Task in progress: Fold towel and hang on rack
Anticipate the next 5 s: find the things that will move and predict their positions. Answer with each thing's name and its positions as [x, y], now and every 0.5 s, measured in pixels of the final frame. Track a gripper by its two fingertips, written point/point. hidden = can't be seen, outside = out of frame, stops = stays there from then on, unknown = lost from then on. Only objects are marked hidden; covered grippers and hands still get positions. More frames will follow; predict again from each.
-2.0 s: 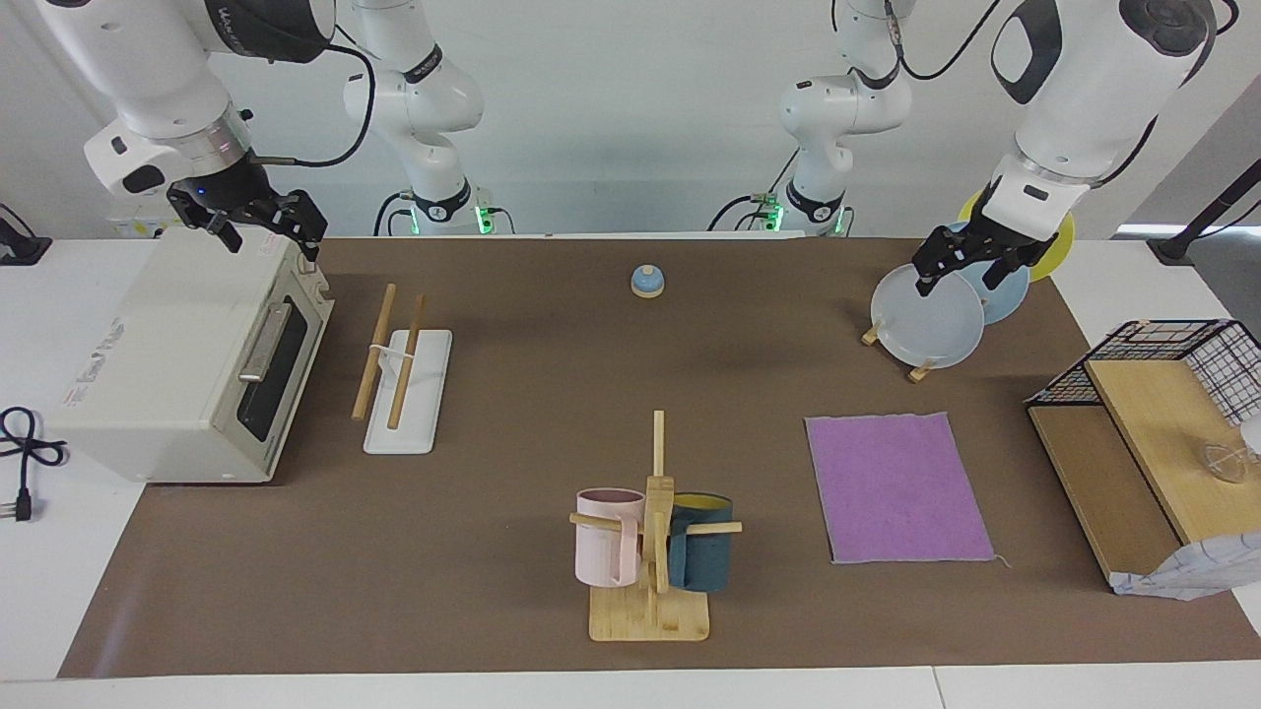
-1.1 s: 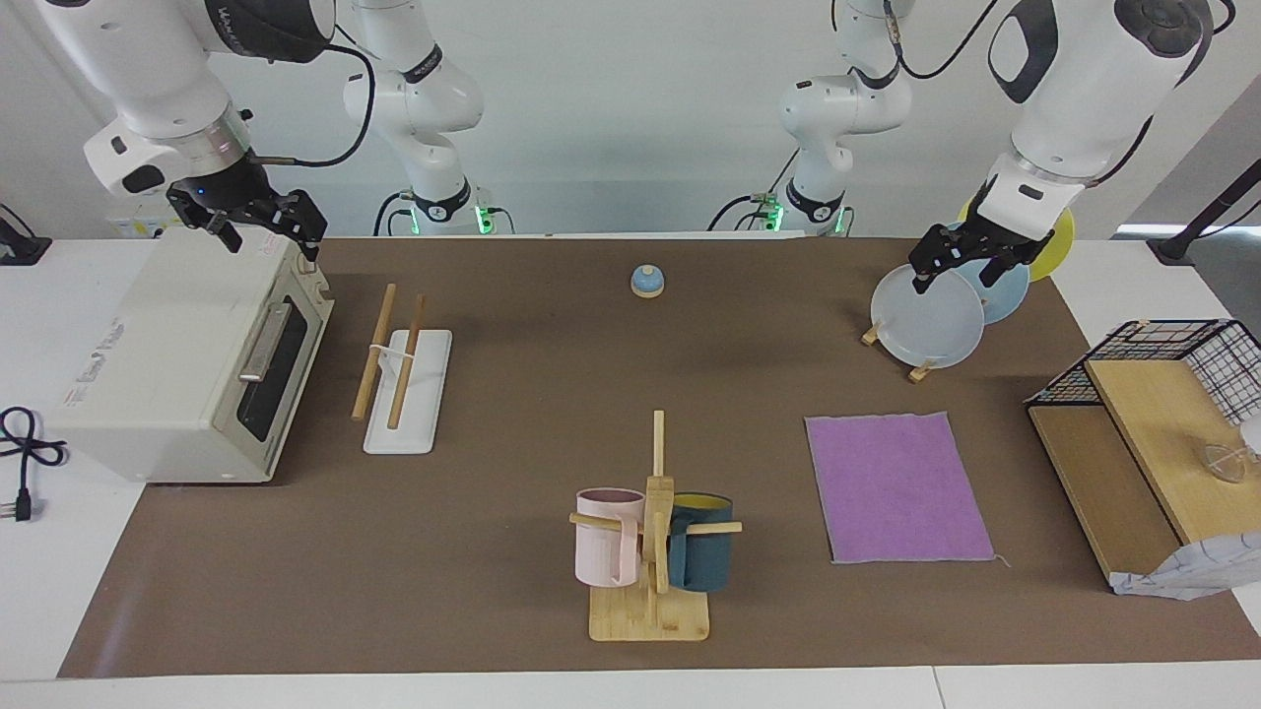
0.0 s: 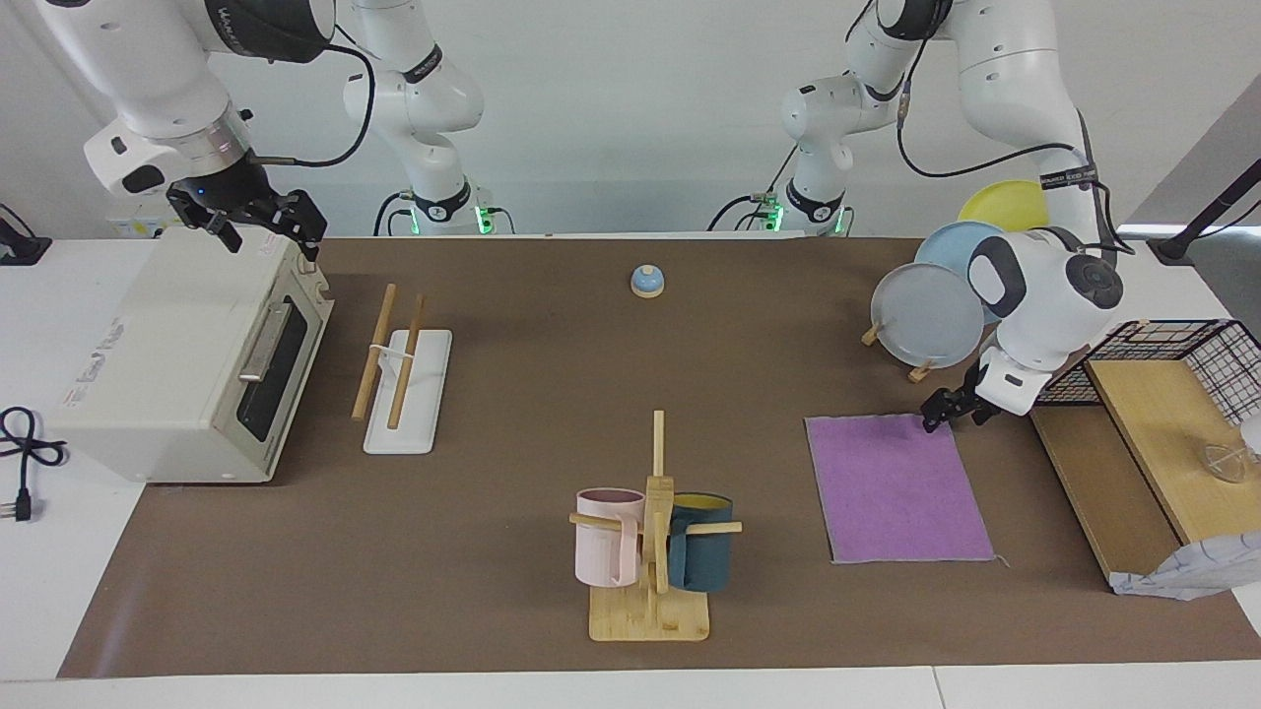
purple and gray towel: [896, 486] [897, 486] [898, 486] [897, 485] [898, 484] [897, 484] [855, 483] [841, 477] stops
robot's left gripper: [929, 426]/[975, 419] [929, 431]/[965, 425] [937, 430]/[959, 425] [944, 426]/[945, 425] [950, 423]/[951, 423] [927, 419]/[928, 419] [826, 405]/[827, 405] [804, 402]/[834, 404] [842, 410]/[896, 412] [842, 433]/[890, 437] [835, 435]/[880, 439]

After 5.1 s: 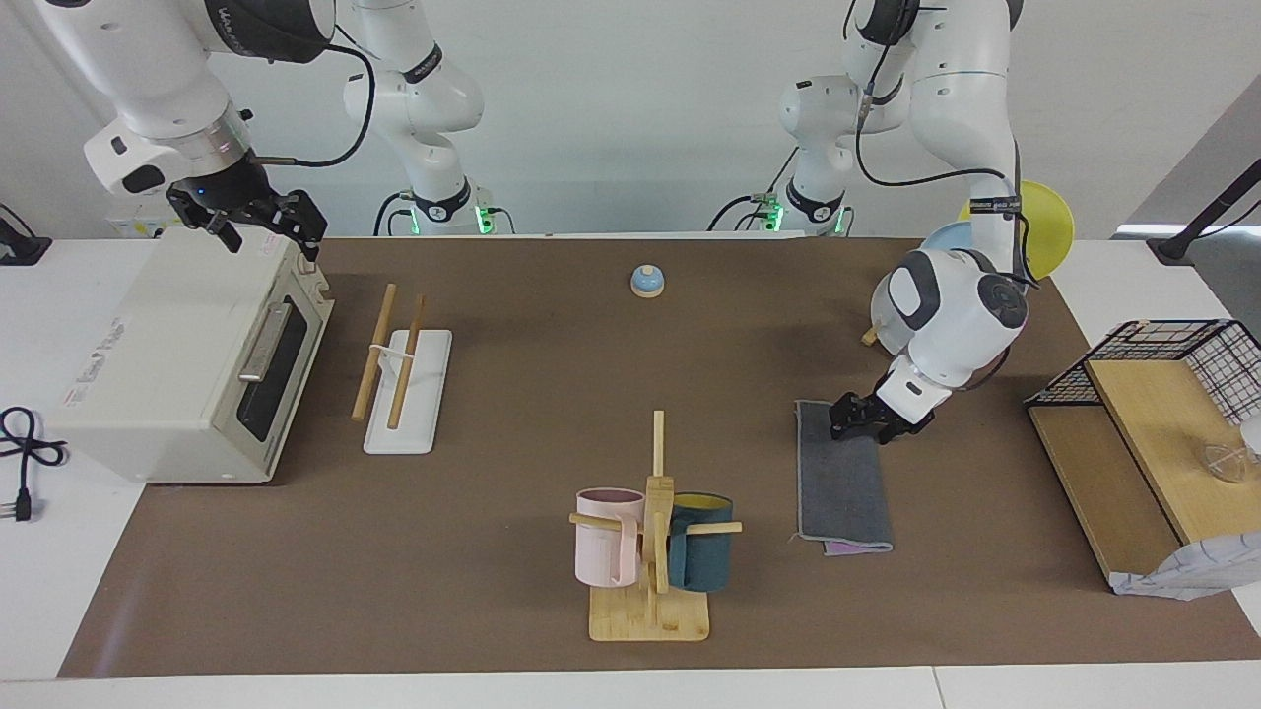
purple and gray towel: [841, 477] [841, 477] [843, 475] [846, 443] [822, 369] [767, 328] [706, 305] [652, 293] stops
robot's left gripper: [835, 435]/[879, 439] [844, 439]/[865, 441] [853, 438]/[854, 438] [869, 414]/[871, 414] [837, 355]/[838, 354] [776, 302]/[776, 301] [717, 279]/[716, 277] [668, 270]/[667, 269] stops
robot's right gripper: [239, 246]/[311, 254] [239, 246]/[311, 254] [239, 246]/[311, 254] [239, 246]/[311, 254] [239, 246]/[311, 254] [337, 247]/[402, 241] [421, 254]/[460, 260] [549, 246]/[561, 274] [569, 258]/[578, 291] [610, 281]/[621, 314] [635, 293]/[640, 304]

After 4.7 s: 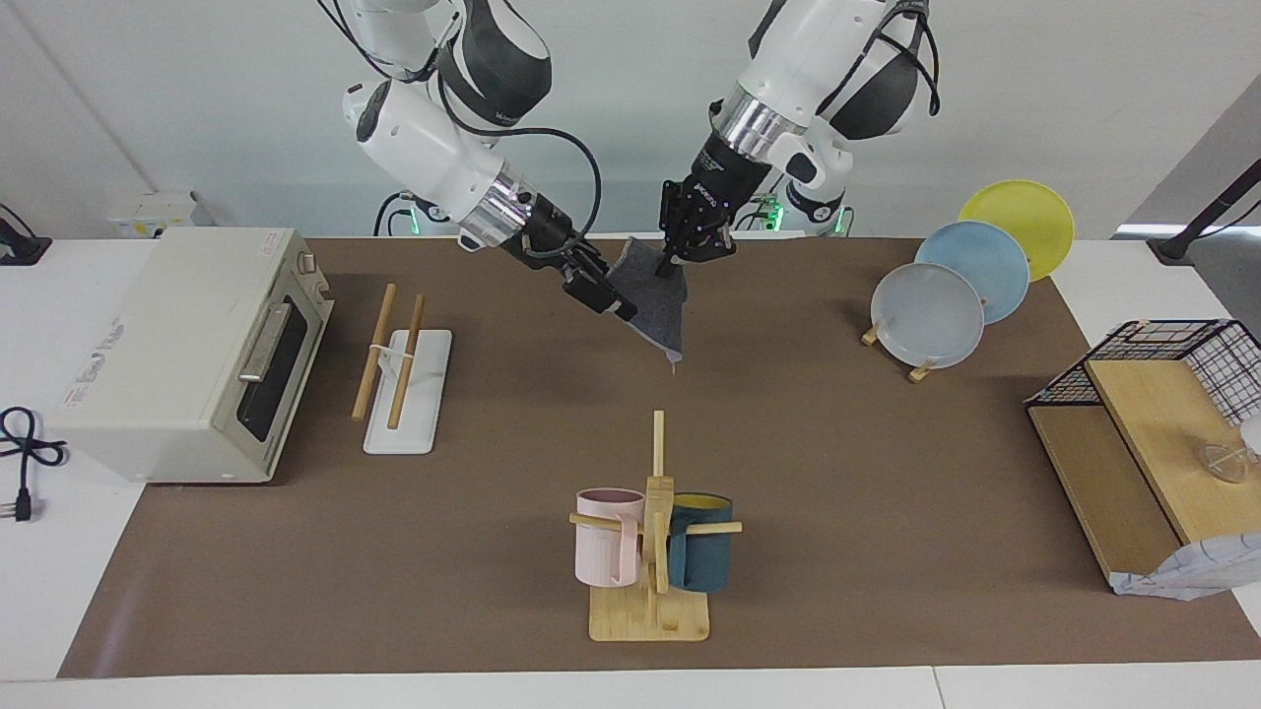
purple and gray towel: [650, 297] [649, 297] [646, 308] [620, 322] [524, 338] [427, 348] [398, 341] stops
robot's left gripper: [664, 273]/[663, 271] [664, 272]/[663, 271] [659, 274]/[647, 256] [698, 296]/[672, 253] [800, 329]/[791, 292] [842, 328]/[864, 302] [905, 302]/[958, 288] [916, 271]/[981, 268] stops
robot's right gripper: [621, 287]/[631, 314] [639, 298]/[640, 299] [639, 297]/[640, 298] [568, 306]/[569, 306] [459, 317]/[459, 317] [382, 325]/[383, 325] [347, 331]/[348, 331] [340, 332]/[344, 331] [314, 332]/[364, 325] [282, 311]/[347, 302] [251, 253]/[323, 251]

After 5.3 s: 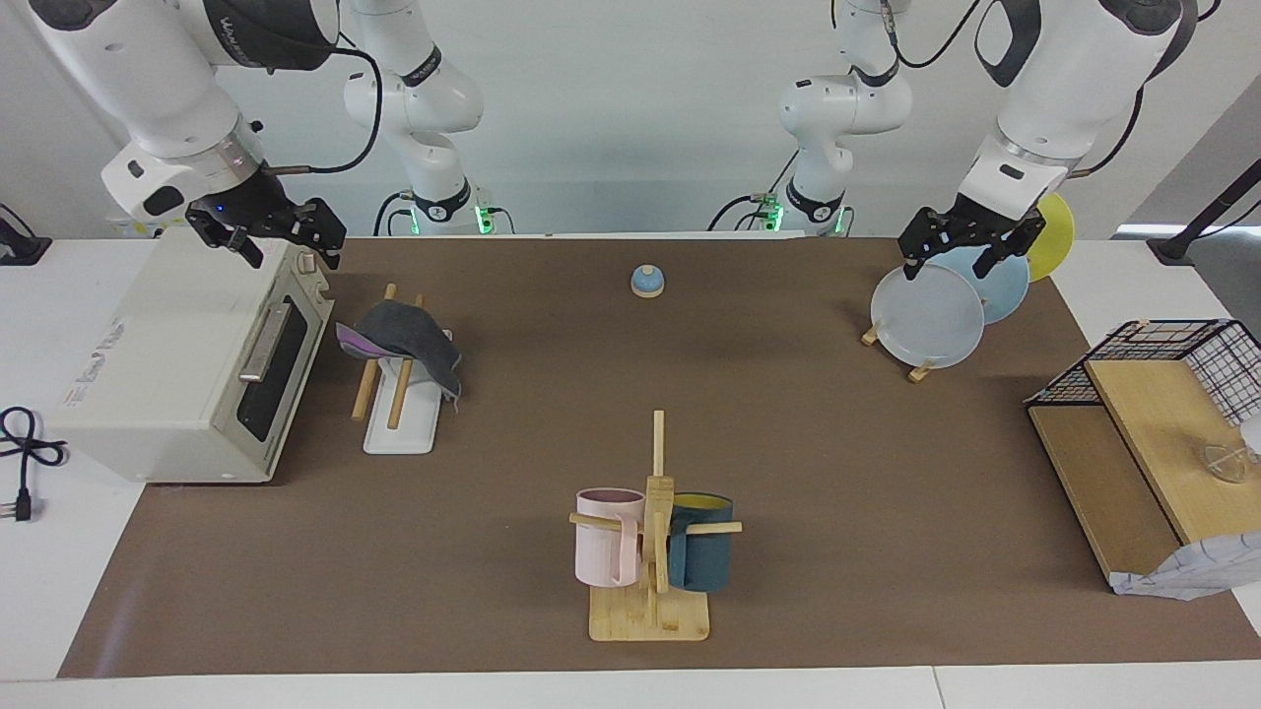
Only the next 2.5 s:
robot's left gripper: [913, 273]/[977, 271] [917, 273]/[981, 271] [942, 275]/[1004, 270] stops

